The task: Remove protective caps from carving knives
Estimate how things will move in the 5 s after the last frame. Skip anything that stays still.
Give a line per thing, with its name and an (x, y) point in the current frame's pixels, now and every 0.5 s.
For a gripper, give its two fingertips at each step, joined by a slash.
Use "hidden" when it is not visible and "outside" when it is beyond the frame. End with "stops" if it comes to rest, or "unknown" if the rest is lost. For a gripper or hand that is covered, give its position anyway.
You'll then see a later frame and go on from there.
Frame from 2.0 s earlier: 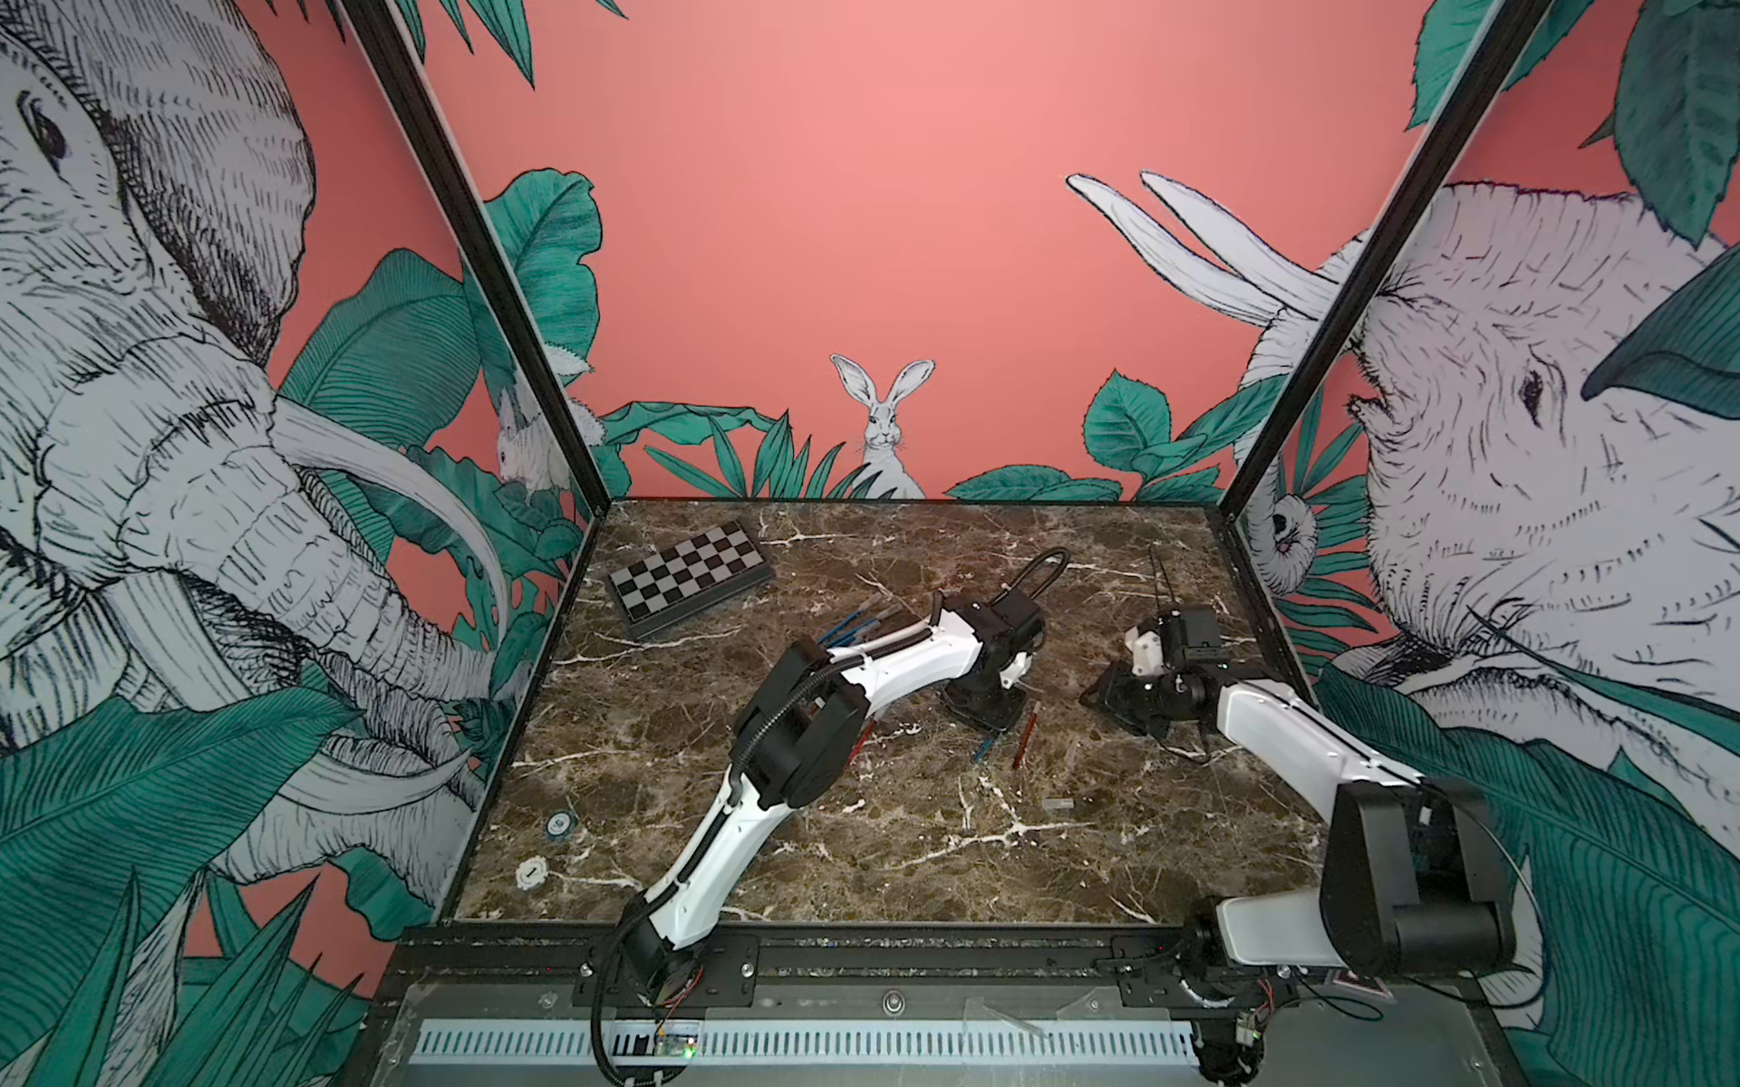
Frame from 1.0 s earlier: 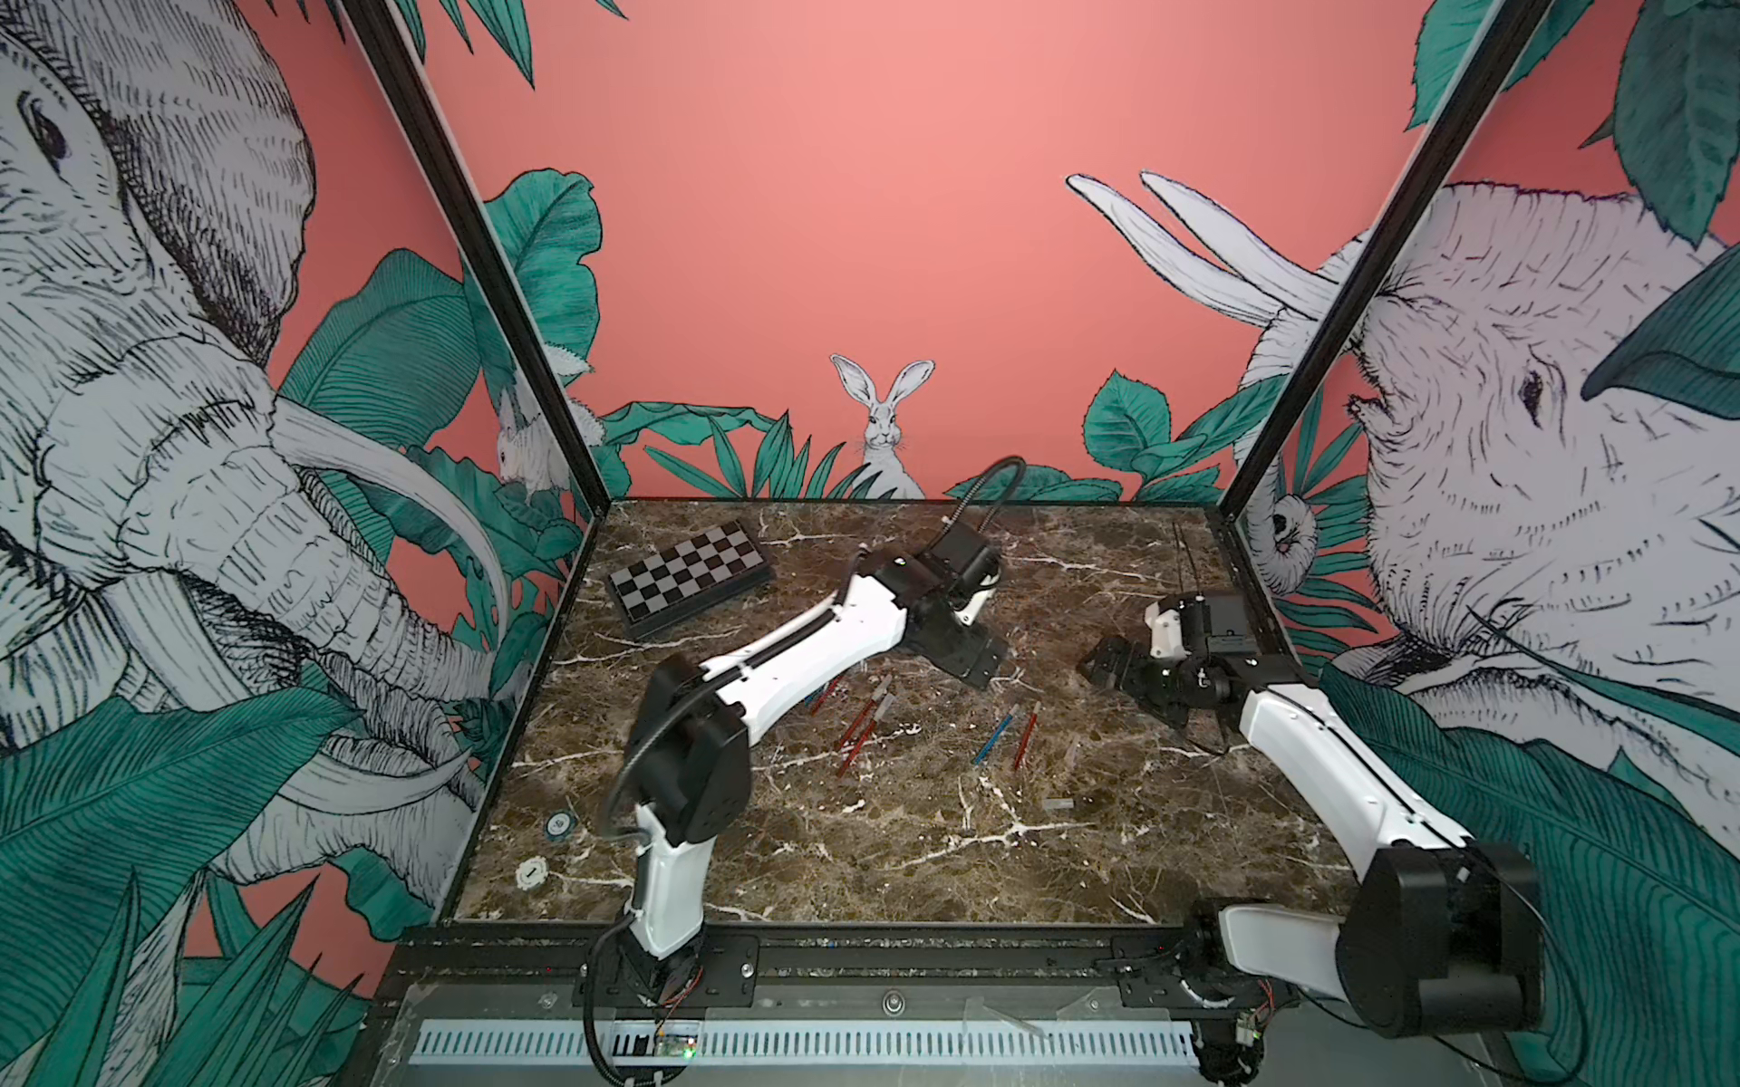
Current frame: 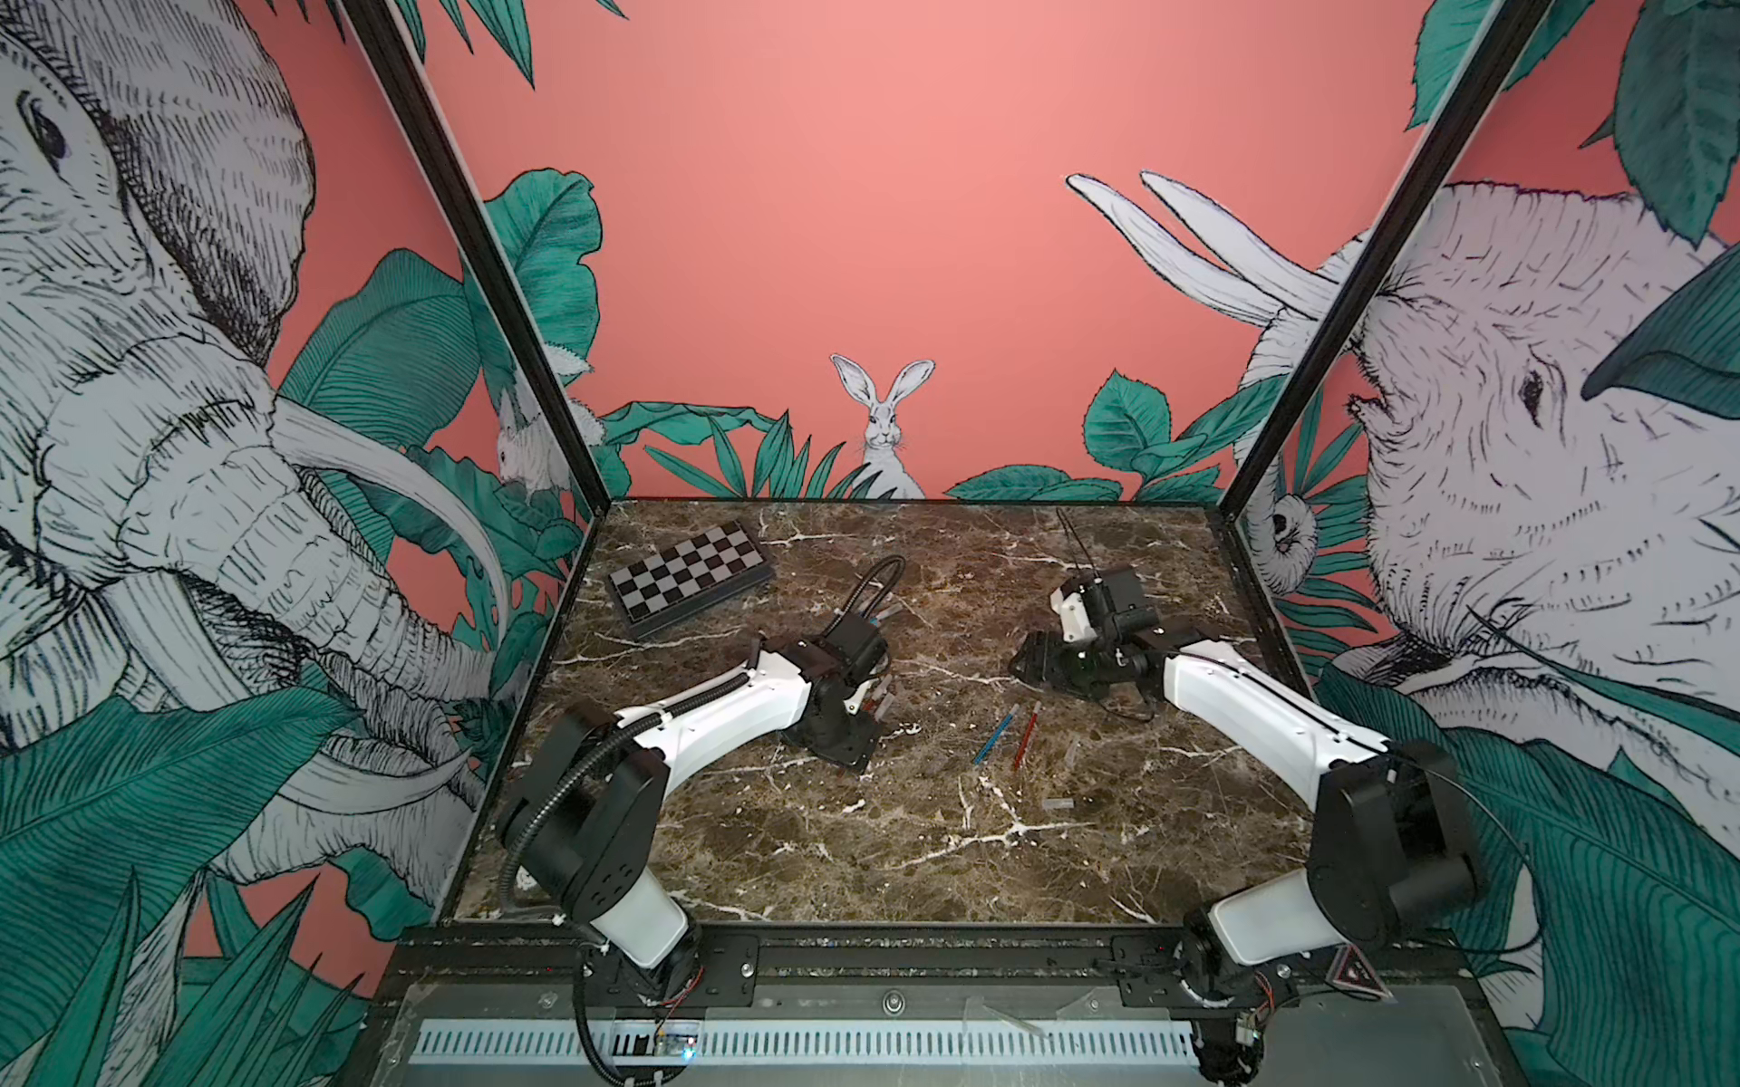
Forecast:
red carving knife: (859, 745) hidden (859, 745) (859, 745) (859, 745) (859, 745) (868, 746) (899, 735) (946, 703) stops
translucent knife cap: (886, 707) hidden hidden hidden hidden hidden hidden hidden (965, 652) stops
left gripper: (859, 769)/(878, 734) (876, 770)/(899, 737) (878, 763)/(902, 732) (878, 759)/(903, 729) (875, 754)/(898, 730) (872, 748)/(891, 733) (875, 742)/(892, 734) (900, 729)/(916, 720) (941, 703)/(954, 692) stops
right gripper: (1009, 669)/(1030, 639) (1012, 679)/(1033, 649) (1018, 684)/(1037, 654) (1019, 683)/(1039, 653) (1021, 681)/(1040, 652) (1022, 679)/(1041, 652) (1017, 675)/(1037, 648) (1001, 665)/(1023, 639) (983, 656)/(1005, 634) (964, 657)/(985, 635) (962, 655)/(979, 638)

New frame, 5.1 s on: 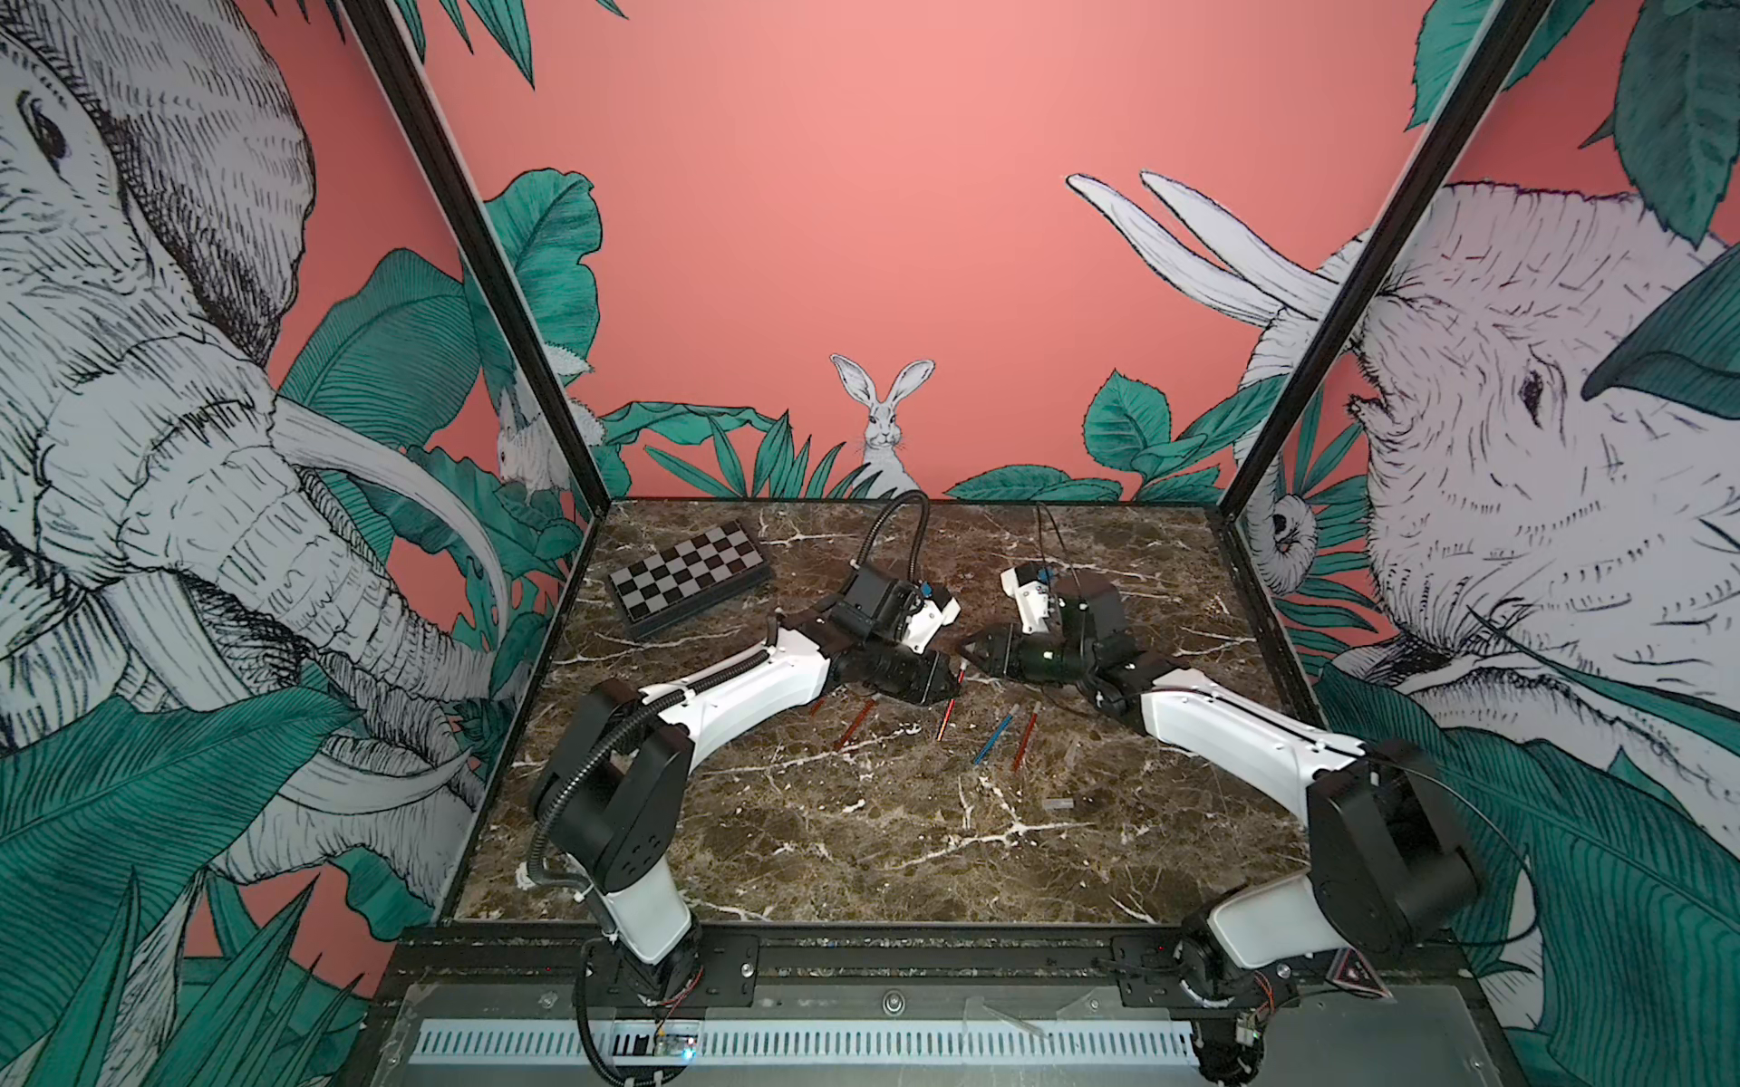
red carving knife: (952, 704) (952, 704) (952, 704) (952, 704) (952, 704) (936, 724) (915, 750) (931, 732) (949, 726) stops
translucent knife cap: (968, 655) (968, 655) (968, 655) (968, 655) (968, 652) hidden hidden hidden hidden hidden (1098, 748)
left gripper: (946, 701)/(960, 690) (946, 701)/(960, 690) (949, 701)/(963, 690) (951, 701)/(965, 691) (949, 704)/(962, 693) (934, 723)/(948, 713) (915, 747)/(929, 739) (929, 728)/(943, 721) (949, 728)/(963, 722) stops
right gripper: (962, 655)/(979, 639) (962, 655)/(976, 641) (963, 655)/(971, 647) (965, 654)/(970, 646) (962, 649)/(968, 644) (964, 646)/(969, 641) (977, 644)/(982, 639) (1056, 675)/(1061, 670) (1097, 740)/(1102, 735) stops

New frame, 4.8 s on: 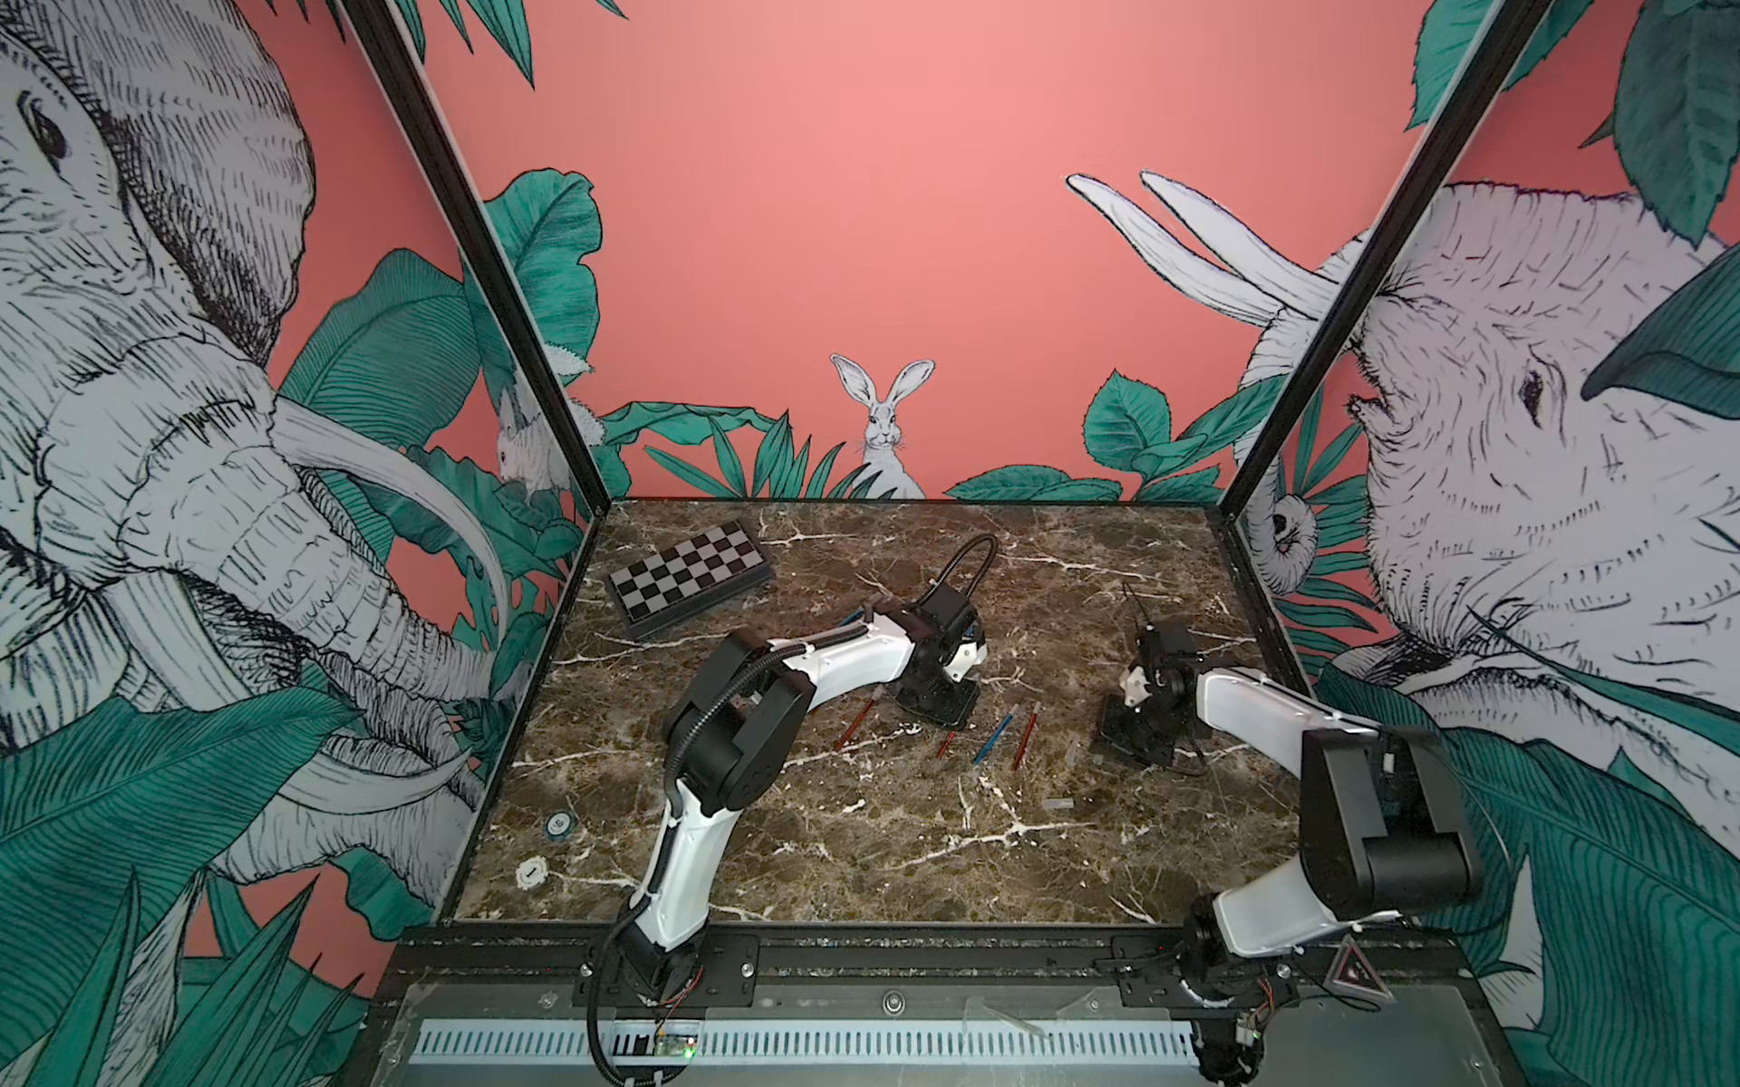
red carving knife: (952, 728) (956, 731) (967, 738) (991, 753) stops
left gripper: (954, 728)/(968, 723) (956, 730)/(969, 724) (959, 732)/(972, 726) (966, 725)/(980, 714) (958, 704)/(975, 688) (911, 717)/(929, 692) (871, 729)/(890, 697) stops
right gripper: (1093, 742)/(1104, 734) (1091, 733)/(1105, 717) (1089, 725)/(1106, 701) (1086, 719)/(1106, 689) (1074, 712)/(1096, 682) (1033, 697)/(1055, 667) (1001, 684)/(1023, 654) stops

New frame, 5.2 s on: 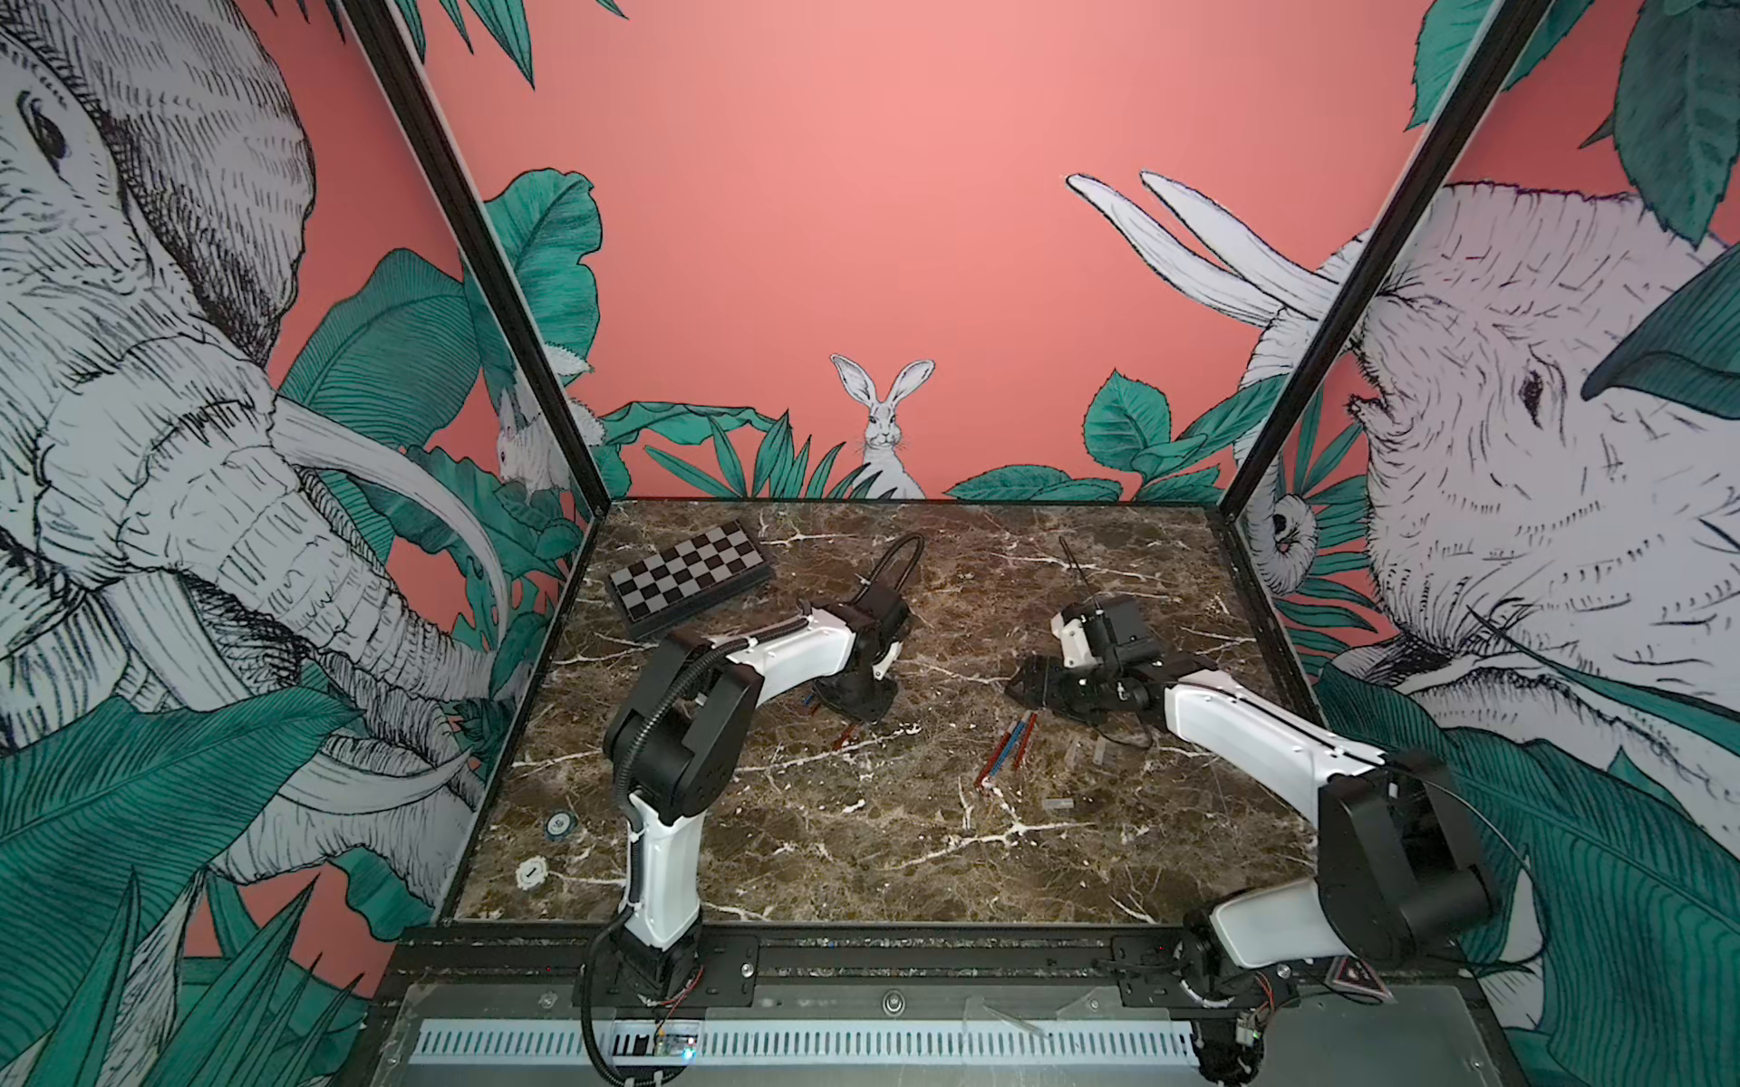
red carving knife: (854, 723) (854, 723) (864, 728) (890, 720) (927, 715) stops
left gripper: (865, 723)/(889, 704) (867, 723)/(889, 706) (870, 725)/(889, 714) (890, 716)/(909, 707) (923, 712)/(939, 702) stops
right gripper: (1003, 690)/(1025, 660) (1006, 695)/(1027, 665) (1003, 693)/(1025, 663) (985, 686)/(1006, 660) (953, 683)/(973, 660) (947, 679)/(965, 657) (946, 677)/(962, 656) (946, 677)/(959, 658) (945, 677)/(955, 663) stops

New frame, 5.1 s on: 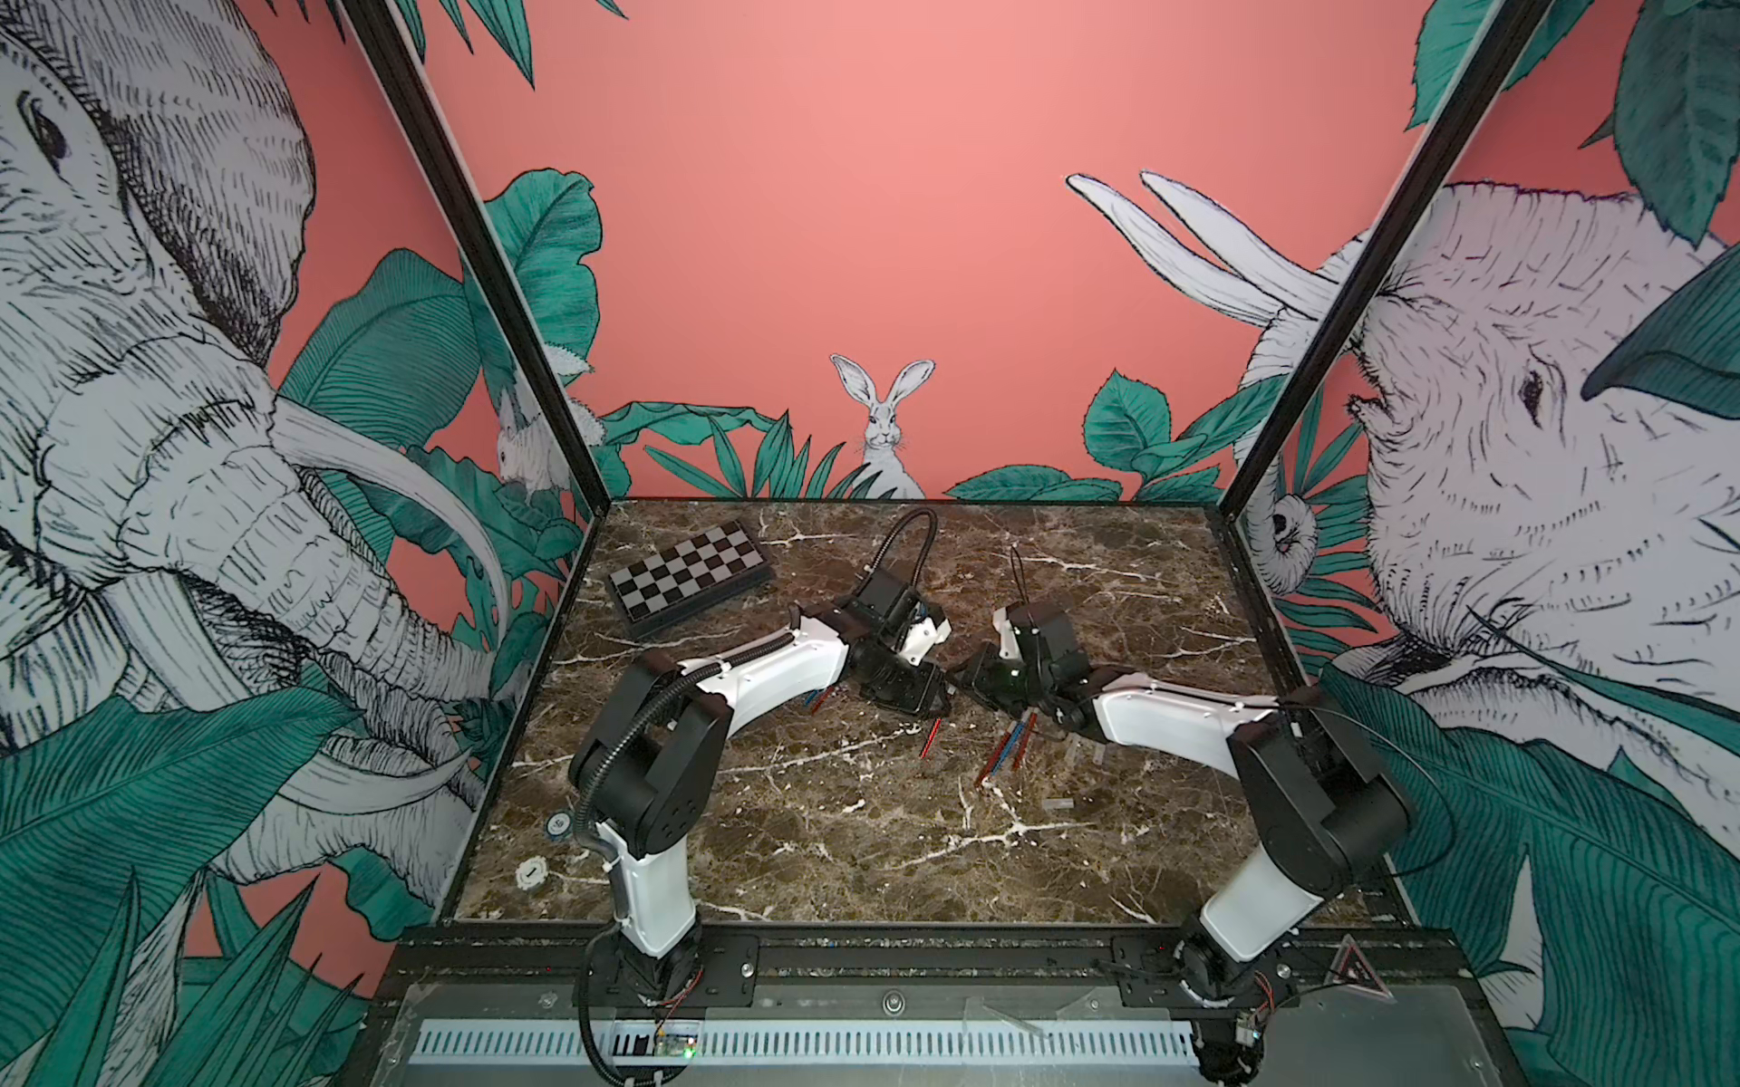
translucent knife cap: (949, 677) (949, 673) (949, 671) (949, 671) hidden hidden hidden hidden hidden hidden (1093, 723)
left gripper: (935, 717)/(949, 707) (931, 717)/(946, 707) (927, 717)/(943, 707) (926, 718)/(942, 708) (920, 722)/(936, 712) (913, 726)/(930, 717) (926, 726)/(943, 719) (939, 727)/(955, 721) (952, 728)/(968, 723) stops
right gripper: (946, 679)/(952, 671) (946, 676)/(952, 668) (946, 674)/(952, 666) (949, 672)/(954, 664) (961, 664)/(966, 655) (973, 655)/(979, 647) (1014, 673)/(1020, 666) (1055, 691)/(1062, 685) (1096, 709)/(1104, 704) (1094, 711)/(1104, 702) (1094, 701)/(1109, 686)

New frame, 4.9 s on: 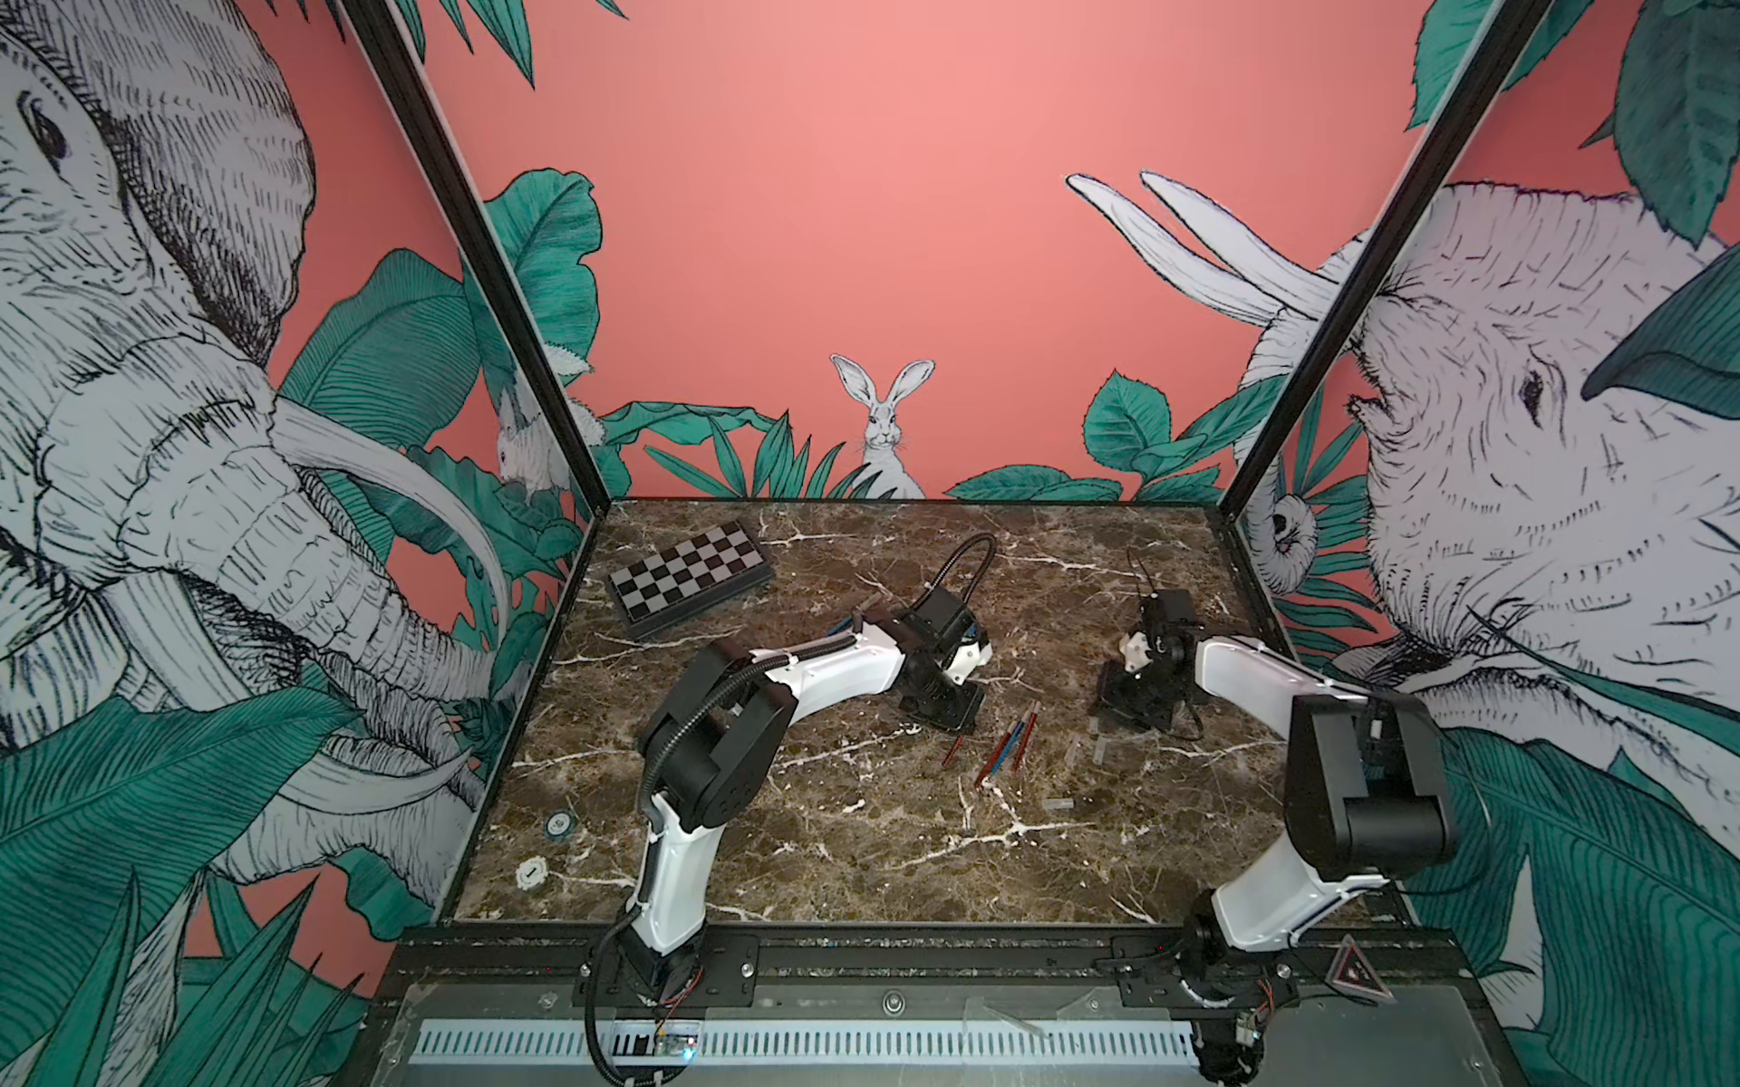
left gripper: (957, 734)/(973, 728) (960, 736)/(976, 731) (961, 738)/(979, 730) (960, 727)/(979, 713) (956, 705)/(975, 685) (899, 680)/(915, 645) (883, 694)/(903, 661) (878, 701)/(900, 669) (878, 701)/(899, 669) stops
right gripper: (1093, 712)/(1104, 701) (1090, 703)/(1109, 681) (1083, 712)/(1106, 686) (1078, 706)/(1103, 680) (1071, 695)/(1096, 670) (1057, 682)/(1082, 658) stops

